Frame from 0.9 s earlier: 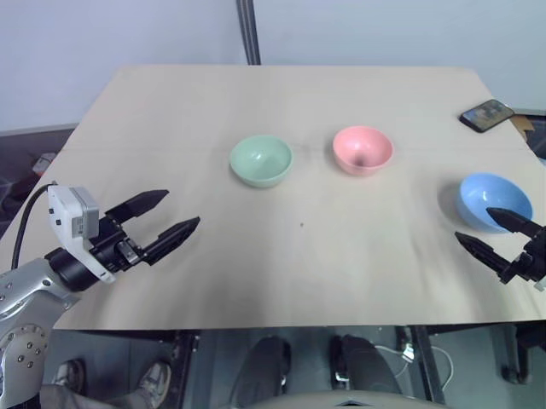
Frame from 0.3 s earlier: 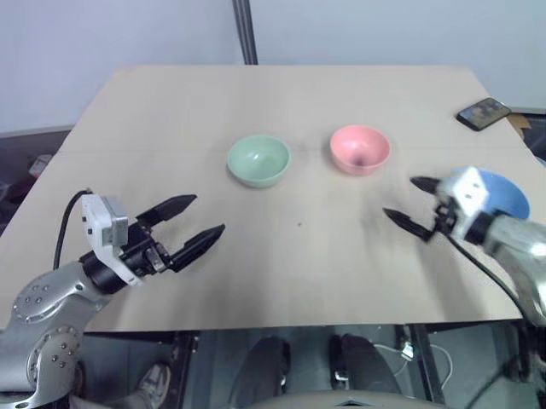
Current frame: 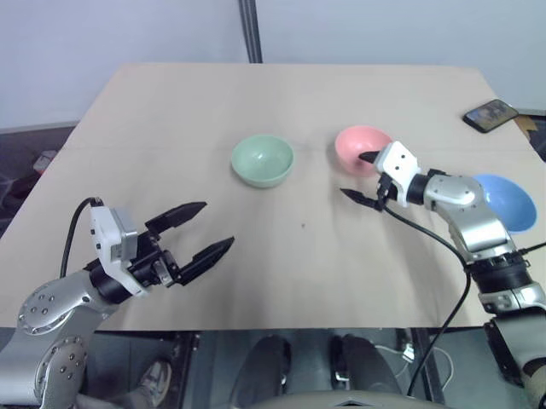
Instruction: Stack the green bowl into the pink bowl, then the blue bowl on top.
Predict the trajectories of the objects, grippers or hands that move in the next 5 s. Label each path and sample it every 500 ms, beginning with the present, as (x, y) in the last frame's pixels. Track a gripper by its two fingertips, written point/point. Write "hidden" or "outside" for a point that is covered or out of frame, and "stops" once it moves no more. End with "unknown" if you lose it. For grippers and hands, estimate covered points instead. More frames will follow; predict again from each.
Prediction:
pink bowl: (363, 151) (350, 169) (342, 198) (342, 207) (342, 208) (343, 207) (347, 210) (343, 209) (342, 206) stops
green bowl: (261, 160) (261, 160) (261, 160) (261, 160) (256, 154) (297, 153) (354, 196) (348, 211) (344, 206) (346, 202) (343, 198)
blue bowl: (495, 202) (495, 202) (495, 202) (495, 202) (495, 202) (495, 202) (492, 200) (492, 198) (489, 188) (416, 189) (344, 191)
left gripper: (207, 203)/(235, 238) (204, 209)/(233, 244) (198, 207)/(228, 240) (196, 159)/(225, 194) (232, 156)/(245, 177) (290, 171)/(295, 186) (344, 193)/(334, 220) (300, 195)/(301, 225) (271, 199)/(280, 232) (261, 198)/(273, 229) (250, 200)/(267, 228)
right gripper: (358, 156)/(340, 188) (344, 185)/(335, 203) (338, 217)/(335, 228) (339, 186)/(326, 218) (362, 180)/(341, 213) (398, 201)/(371, 229) (429, 211)/(397, 237) (449, 200)/(426, 208) (453, 191)/(443, 194) (391, 200)/(386, 209) (347, 205)/(337, 230)

